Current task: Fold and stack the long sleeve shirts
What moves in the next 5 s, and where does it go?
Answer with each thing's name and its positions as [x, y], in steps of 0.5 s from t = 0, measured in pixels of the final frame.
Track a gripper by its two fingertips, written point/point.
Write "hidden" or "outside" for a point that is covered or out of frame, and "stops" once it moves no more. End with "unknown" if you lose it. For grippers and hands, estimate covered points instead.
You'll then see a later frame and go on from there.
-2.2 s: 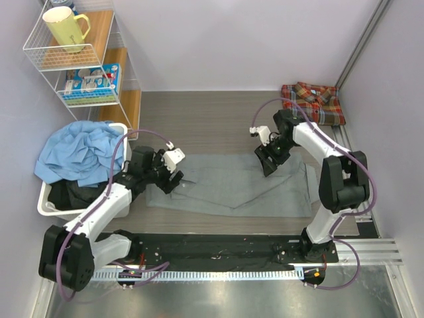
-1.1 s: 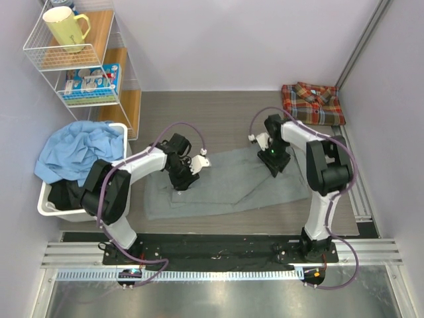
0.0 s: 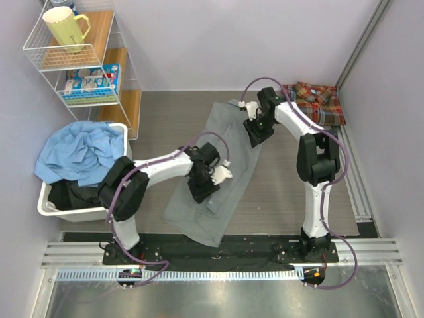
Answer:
gray long sleeve shirt: [215, 172] [224, 171] [223, 162] [223, 162] [222, 159] [222, 153] [222, 153] [222, 153] [222, 153] [222, 155] [221, 156]
robot's left gripper: [198, 196]/[200, 202] [195, 168]/[208, 180] [193, 151]/[208, 162] [197, 166]/[209, 176] [198, 163]/[208, 168] [191, 146]/[204, 160] [195, 183]/[197, 206] [196, 202]/[193, 223] [199, 206]/[197, 215] [200, 212]/[200, 213] [198, 213]/[198, 213]
robot's right gripper: [252, 147]/[258, 144] [244, 137]/[248, 133] [241, 120]/[247, 114] [236, 158]/[239, 155] [235, 153]/[238, 150] [232, 132]/[244, 119] [246, 193]/[246, 172] [253, 221]/[247, 206] [246, 208]/[245, 205] [247, 212]/[247, 212] [248, 205]/[248, 204]

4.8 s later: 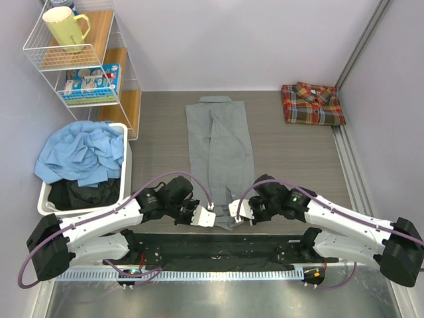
gray long sleeve shirt: [221, 161] [223, 146] [222, 137] [222, 138] [222, 138] [224, 140] [229, 145] [230, 149] [231, 146] stops
robot's left gripper: [198, 219]/[198, 219] [201, 176]/[201, 176] [200, 141]/[200, 141] [193, 138]/[196, 145] [204, 152]/[217, 156] [215, 169]/[224, 162] [206, 178]/[216, 172] [211, 157]/[221, 156] [210, 150]/[220, 146] [204, 152]/[212, 152] [207, 189]/[215, 187]
robot's right gripper: [249, 215]/[248, 215] [246, 169]/[246, 169] [238, 137]/[238, 137] [243, 138]/[244, 126] [237, 152]/[242, 144] [231, 170]/[236, 172] [237, 176]/[240, 184] [240, 158]/[246, 160] [238, 149]/[245, 152] [241, 142]/[246, 144] [222, 173]/[227, 174]

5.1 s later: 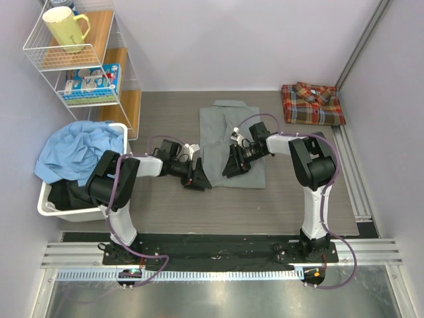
gray long sleeve shirt: [231, 145] [231, 145] [230, 146] [232, 152] [232, 152] [232, 152] [232, 154] [231, 167] [229, 180] [228, 176] [227, 186]
robot's left gripper: [205, 190]/[212, 187] [208, 164]/[214, 166] [208, 152]/[216, 148] [196, 165]/[205, 163] [204, 182]/[208, 198] [219, 193]/[218, 204] [223, 193]/[223, 194] [221, 207]/[221, 207] [222, 195]/[222, 196] [221, 171]/[221, 172] [218, 187]/[218, 188]
robot's right gripper: [223, 175]/[228, 176] [225, 162]/[229, 164] [240, 150]/[243, 152] [242, 157]/[246, 159] [228, 156]/[231, 154] [225, 167]/[228, 166] [225, 168]/[227, 168] [225, 162]/[230, 161] [229, 147]/[235, 144] [231, 158]/[236, 157] [231, 168]/[234, 167]

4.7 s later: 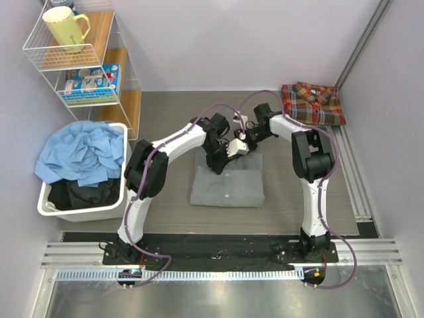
gray long sleeve shirt: [228, 176] [226, 193] [225, 201] [225, 201] [225, 201] [224, 200] [224, 199] [226, 207] [227, 212] stops
robot's left gripper: [220, 173]/[221, 174] [215, 198]/[216, 201] [216, 192]/[218, 203] [217, 197]/[218, 201] [219, 192]/[219, 193] [219, 180]/[219, 180] [215, 190]/[215, 191] [215, 208]/[215, 209] [211, 207]/[214, 213] [212, 204]/[216, 209] [214, 209]/[216, 211]
robot's right gripper: [232, 159]/[236, 157] [232, 177]/[236, 176] [228, 163]/[230, 162] [225, 174]/[227, 174] [226, 176]/[228, 175] [227, 176]/[229, 175] [228, 165]/[230, 164] [224, 183]/[226, 182] stops

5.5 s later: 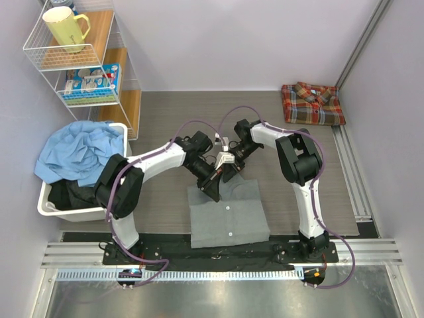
gray long sleeve shirt: [228, 211] [227, 212] [227, 212] [227, 210] [228, 206] [227, 201] [227, 194] stops
robot's left gripper: [219, 200]/[219, 200] [216, 187]/[217, 190] [213, 206]/[215, 210] [218, 208]/[218, 208] [219, 187]/[219, 187] [216, 179]/[216, 179] [218, 172]/[218, 172] [213, 159]/[216, 163] [192, 164]/[197, 168] [191, 168]/[197, 172] [194, 170]/[198, 174]
robot's right gripper: [224, 182]/[225, 181] [224, 182]/[225, 181] [225, 183]/[226, 182] [225, 183]/[226, 183] [226, 184]/[227, 183] [227, 181]/[228, 180] [232, 161]/[234, 160] [240, 159]/[244, 157] [244, 160]/[249, 158] [244, 170]/[248, 167] [246, 170]/[247, 169]

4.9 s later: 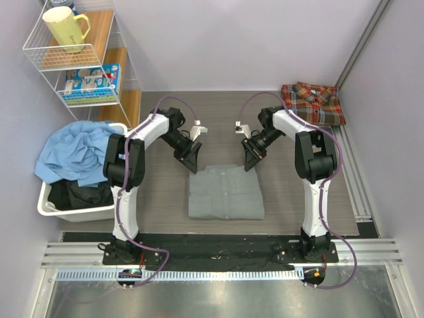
gray long sleeve shirt: [226, 192] [224, 188] [222, 181] [220, 172] [220, 169] [220, 169] [226, 166] [232, 165] [233, 168] stops
robot's left gripper: [193, 169]/[197, 173] [198, 174]/[198, 174] [193, 164]/[193, 164] [192, 156]/[193, 156] [177, 129]/[192, 137] [202, 173]/[213, 181] [206, 187]/[217, 184] [211, 180]/[220, 176] [226, 163]/[235, 161] [211, 179]/[222, 173] [223, 135]/[233, 129]
robot's right gripper: [246, 170]/[247, 169] [247, 168]/[247, 168] [243, 160]/[243, 160] [241, 152]/[242, 152] [245, 132]/[258, 130] [228, 163]/[235, 162] [223, 182]/[231, 185] [241, 176]/[247, 180] [235, 161]/[242, 165] [239, 167]/[246, 173] [240, 133]/[247, 143]

